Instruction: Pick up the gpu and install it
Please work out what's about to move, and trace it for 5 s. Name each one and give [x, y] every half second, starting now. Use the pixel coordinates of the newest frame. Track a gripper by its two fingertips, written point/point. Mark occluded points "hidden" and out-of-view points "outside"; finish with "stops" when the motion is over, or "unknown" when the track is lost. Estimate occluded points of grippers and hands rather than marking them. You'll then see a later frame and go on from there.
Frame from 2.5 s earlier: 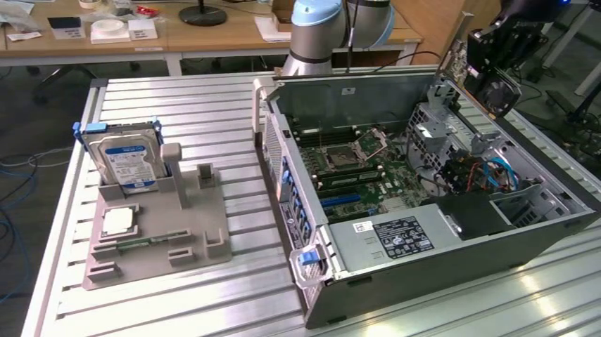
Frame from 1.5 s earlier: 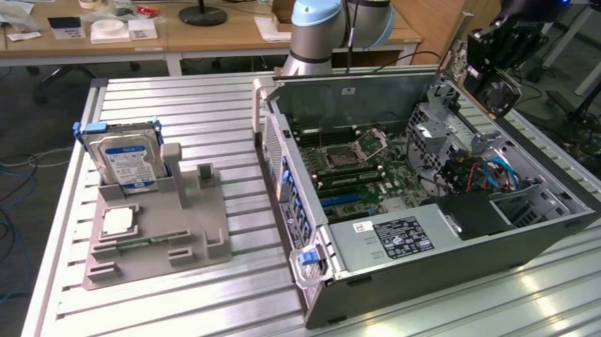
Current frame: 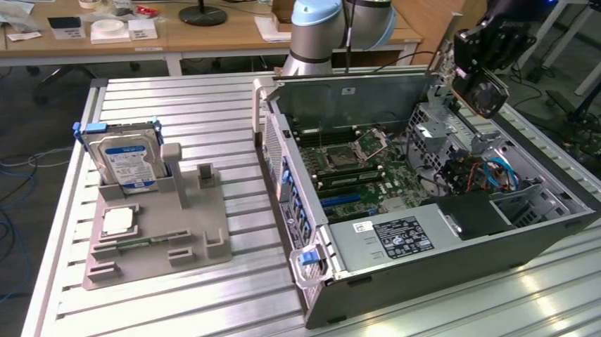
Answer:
graphics card with black fan: [470, 78] [463, 78] [458, 79] [452, 80] [444, 81] [441, 82] stops
gripper: [468, 90]/[459, 90] [462, 90]/[452, 91] [456, 91]/[447, 92] [450, 91]/[441, 92] [442, 92]/[433, 93] [437, 93]/[427, 94] stops

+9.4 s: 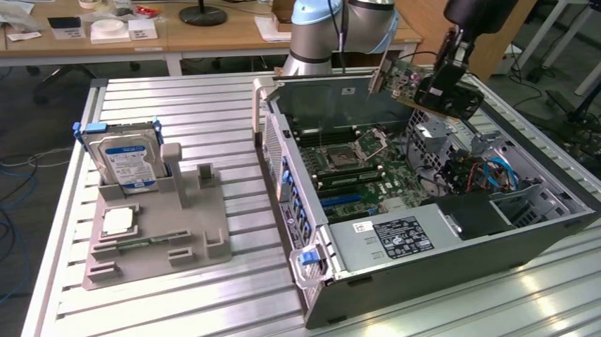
graphics card with black fan: [427, 88] [426, 90] [425, 92] [424, 94] [424, 96] [423, 98] [421, 100] [420, 102] [418, 104] [416, 106] [413, 109]
gripper: [428, 99]/[427, 104] [427, 99]/[428, 106] [427, 100]/[428, 107] [425, 103]/[427, 109] [426, 104]/[428, 111] [424, 106]/[427, 113] [423, 108]/[427, 115] [422, 110]/[427, 117] [421, 112]/[426, 119] [418, 115]/[423, 122] [418, 116]/[422, 123]

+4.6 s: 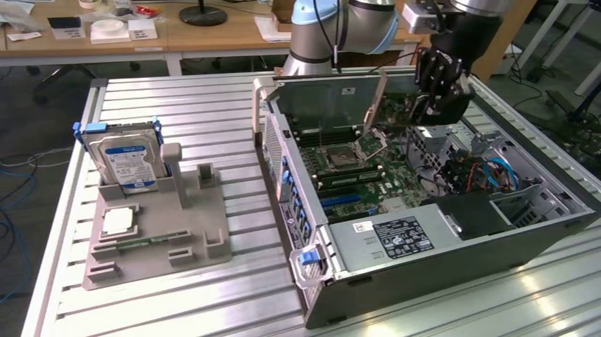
graphics card with black fan: [416, 107] [413, 110] [409, 113] [405, 117] [397, 120] [390, 124] [386, 128] [380, 133] [368, 137] [364, 141] [362, 145]
gripper: [419, 115]/[423, 122] [417, 117]/[422, 124] [410, 121]/[415, 128] [405, 124]/[410, 131] [400, 127]/[405, 134] [387, 131]/[392, 138] [384, 135]/[389, 143] [380, 140]/[385, 147] [369, 143]/[374, 150] [367, 147]/[372, 155] [366, 151]/[370, 159]

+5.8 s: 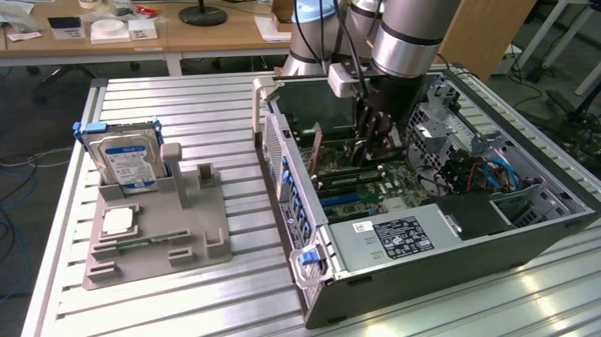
graphics card with black fan: [358, 151] [355, 155] [354, 160] [353, 167] [352, 168] [351, 170] [349, 173] [348, 176] [346, 178] stops
gripper: [360, 158]/[364, 166] [357, 162]/[361, 170] [356, 168]/[360, 176] [355, 173]/[359, 181] [353, 174]/[357, 182] [353, 174]/[357, 182] [352, 177]/[356, 185] [351, 180]/[355, 189] [349, 182]/[353, 190] stops

